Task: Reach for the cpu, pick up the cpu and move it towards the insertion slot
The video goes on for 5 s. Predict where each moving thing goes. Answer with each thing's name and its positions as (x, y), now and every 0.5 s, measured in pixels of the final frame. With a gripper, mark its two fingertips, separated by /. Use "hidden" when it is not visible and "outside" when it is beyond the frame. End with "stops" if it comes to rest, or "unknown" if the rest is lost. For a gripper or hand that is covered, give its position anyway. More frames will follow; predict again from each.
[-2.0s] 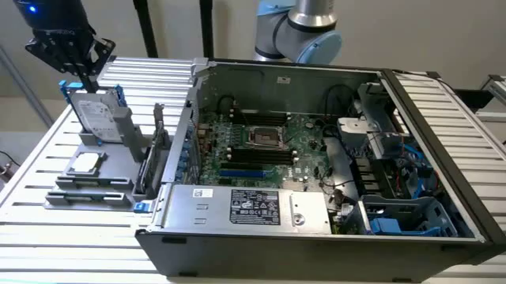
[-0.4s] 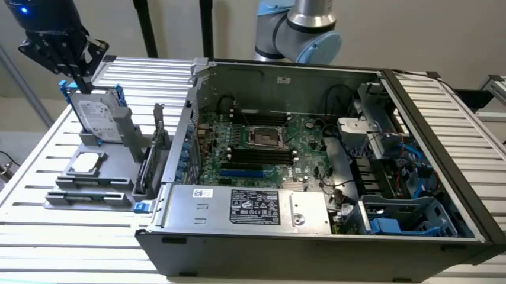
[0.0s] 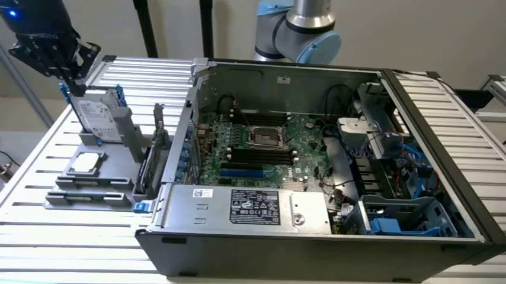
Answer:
gripper: (80, 95)/(80, 95) (67, 97)/(67, 97) (57, 99)/(56, 99) (57, 99)/(56, 99) (57, 99)/(56, 99) (57, 99)/(56, 99) (63, 99)/(50, 99) (69, 98)/(42, 98) (74, 99)/(38, 98) (76, 104)/(40, 103) (77, 109)/(42, 108)

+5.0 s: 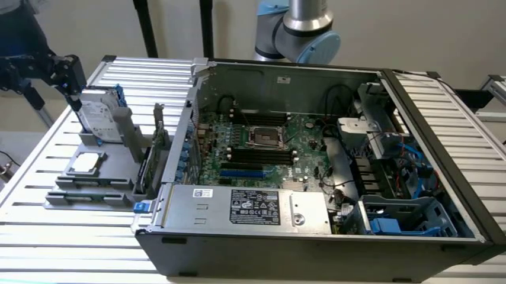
gripper: (77, 109)/(42, 108) (78, 114)/(44, 113) (80, 120)/(45, 119) (81, 125)/(47, 124) (82, 129)/(49, 128) (84, 132)/(51, 131) (86, 135)/(54, 134) (88, 139)/(56, 138) (90, 142)/(58, 141) (92, 145)/(60, 144) (94, 148)/(63, 147)

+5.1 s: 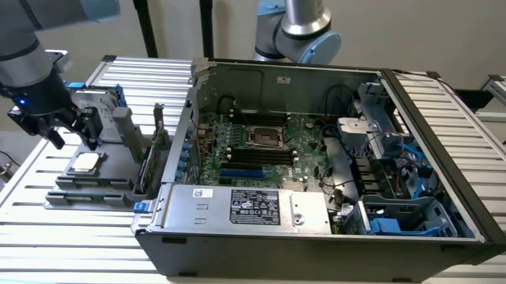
gripper: (94, 148)/(63, 148) (96, 151)/(65, 151) (97, 154)/(67, 153) (99, 157)/(69, 156) (100, 160)/(71, 159) stops

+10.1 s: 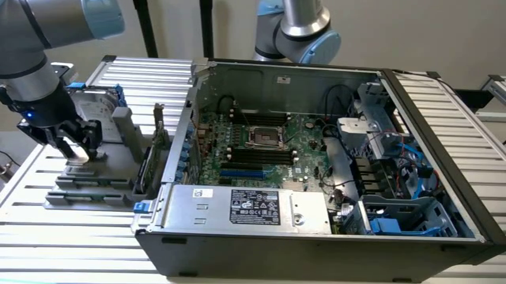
silver square CPU: (80, 155) (75, 149) (70, 141) (67, 133) (68, 124) (71, 115) (80, 106) (90, 98) (100, 92) (113, 89) (127, 86)
gripper: (93, 157)/(71, 155) (89, 150)/(66, 149) (85, 143)/(62, 141) (82, 135)/(58, 134) (82, 127)/(57, 125) (87, 118)/(61, 116) (96, 108)/(69, 107) (106, 100)/(78, 98) (117, 95)/(90, 93) (130, 91)/(102, 89) (143, 88)/(114, 86)

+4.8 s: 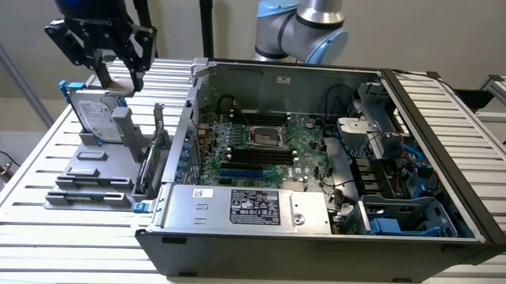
silver square CPU: (121, 87) (135, 86) (150, 85) (164, 85) (179, 84) (193, 84) (208, 83) (222, 83) (236, 82) (247, 82) (258, 81)
gripper: (137, 89)/(109, 87) (151, 88)/(123, 86) (165, 87)/(137, 85) (179, 87)/(151, 85) (193, 87)/(165, 85) (208, 86)/(180, 85) (222, 86)/(195, 84) (235, 86)/(209, 84) (248, 86)/(223, 84) (260, 86)/(236, 84) (270, 86)/(247, 84)

